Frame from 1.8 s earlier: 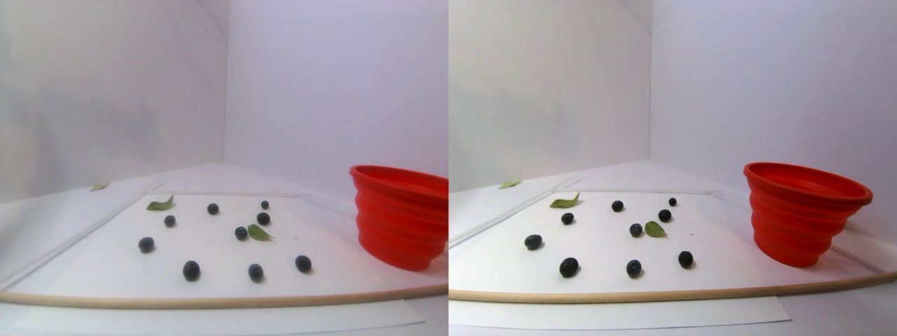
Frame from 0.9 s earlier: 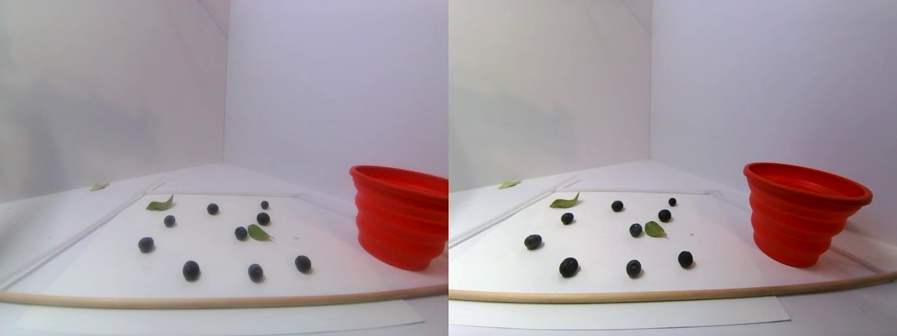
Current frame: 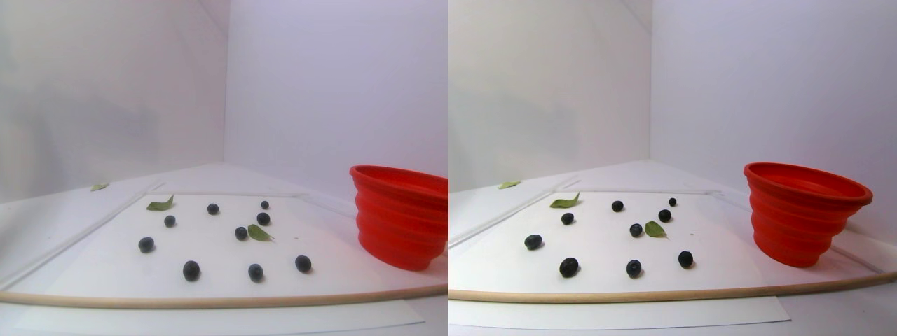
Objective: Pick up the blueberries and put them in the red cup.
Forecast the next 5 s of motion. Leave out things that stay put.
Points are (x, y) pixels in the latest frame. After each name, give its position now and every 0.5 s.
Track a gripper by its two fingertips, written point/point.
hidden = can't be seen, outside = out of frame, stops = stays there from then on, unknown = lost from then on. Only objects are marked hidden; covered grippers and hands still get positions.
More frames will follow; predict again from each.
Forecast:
black gripper with pink fingertips: outside outside outside outside outside outside outside (206, 49)/(245, 46) (204, 84)/(241, 82) (201, 110)/(238, 109) (200, 130)/(238, 130)

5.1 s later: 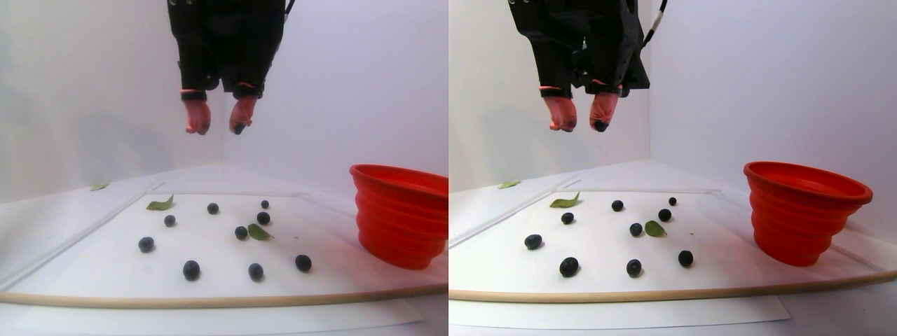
black gripper with pink fingertips: (199, 133)/(237, 133) (192, 144)/(230, 144) (192, 155)/(230, 154) (192, 164)/(230, 163) (192, 178)/(230, 178) (191, 195)/(230, 195) (189, 218)/(229, 218) (183, 230)/(223, 232) (174, 241)/(214, 243) (168, 253)/(210, 255) (168, 266)/(210, 267)

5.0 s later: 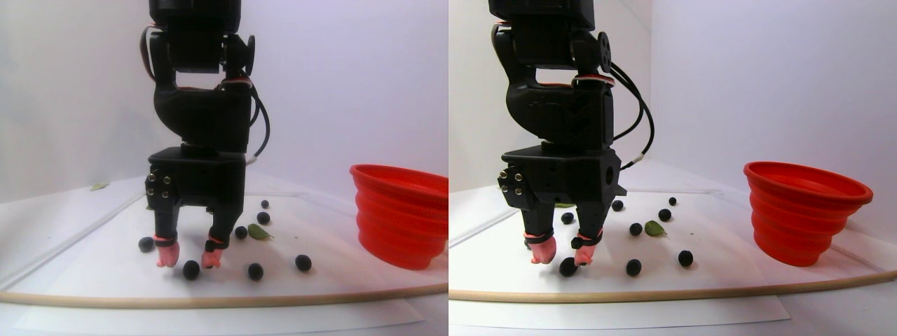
dark blueberry: (191, 270) (191, 270) (191, 270) (191, 270) (191, 270) (191, 270) (206, 251) (213, 227) (225, 209) (239, 190) (255, 169)
black gripper with pink fingertips: (168, 266)/(210, 267) (171, 270)/(210, 271) (172, 274)/(209, 275) (174, 273)/(207, 273) (176, 272)/(205, 272) (178, 272)/(205, 272) (192, 252)/(220, 252) (199, 229)/(226, 229) (212, 211)/(237, 209) (227, 193)/(252, 191) (242, 172)/(267, 170)

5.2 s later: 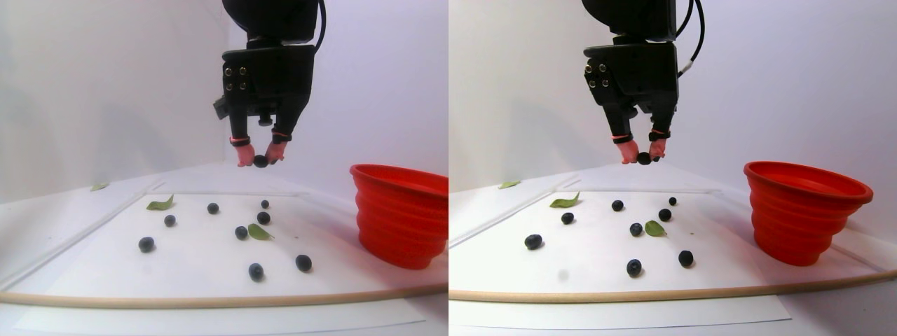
dark blueberry: (261, 161) (289, 152) (321, 146) (349, 130) (377, 132) hidden hidden hidden hidden hidden hidden
black gripper with pink fingertips: (248, 164)/(273, 161) (275, 155)/(300, 152) (307, 148)/(332, 146) (335, 136)/(362, 130) (362, 136)/(390, 130) (372, 141)/(404, 135) (383, 146)/(419, 140) (375, 147)/(410, 141) (344, 139)/(376, 135) (313, 137)/(344, 134) (280, 137)/(310, 134)

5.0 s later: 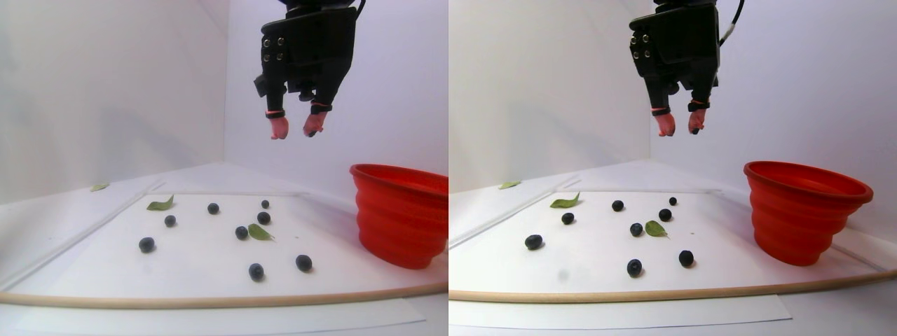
black gripper with pink fingertips: (280, 137)/(310, 134) (256, 143)/(285, 141) (244, 143)/(272, 141) (243, 155)/(271, 154) (238, 174)/(268, 173) (232, 186)/(265, 186) (226, 197)/(261, 197) (225, 205)/(260, 206) (226, 211)/(262, 213) (227, 218)/(261, 220) (228, 224)/(261, 225)

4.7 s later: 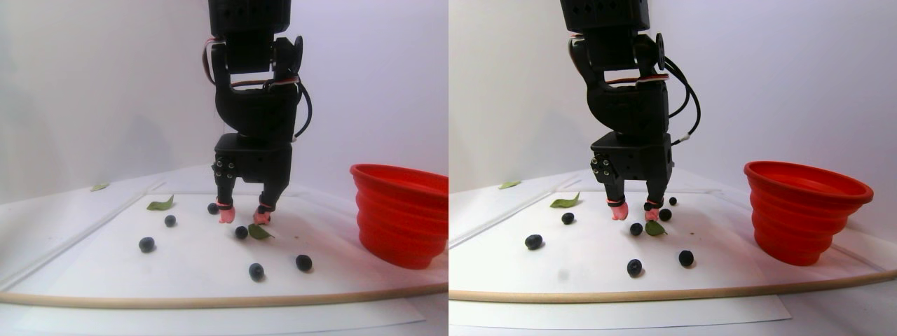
dark blueberry: (241, 232) (241, 232) (241, 232) (241, 232) (241, 232) (242, 230) (248, 219) (254, 208) (267, 192) (285, 173) (307, 162)
black gripper with pink fingertips: (227, 221)/(261, 223) (228, 225)/(261, 227) (227, 225)/(258, 228) (227, 229)/(256, 232) (228, 232)/(255, 235) (231, 230)/(255, 233) (237, 219)/(261, 221) (243, 209)/(267, 209) (256, 194)/(280, 193) (273, 176)/(298, 175) (294, 166)/(320, 164)

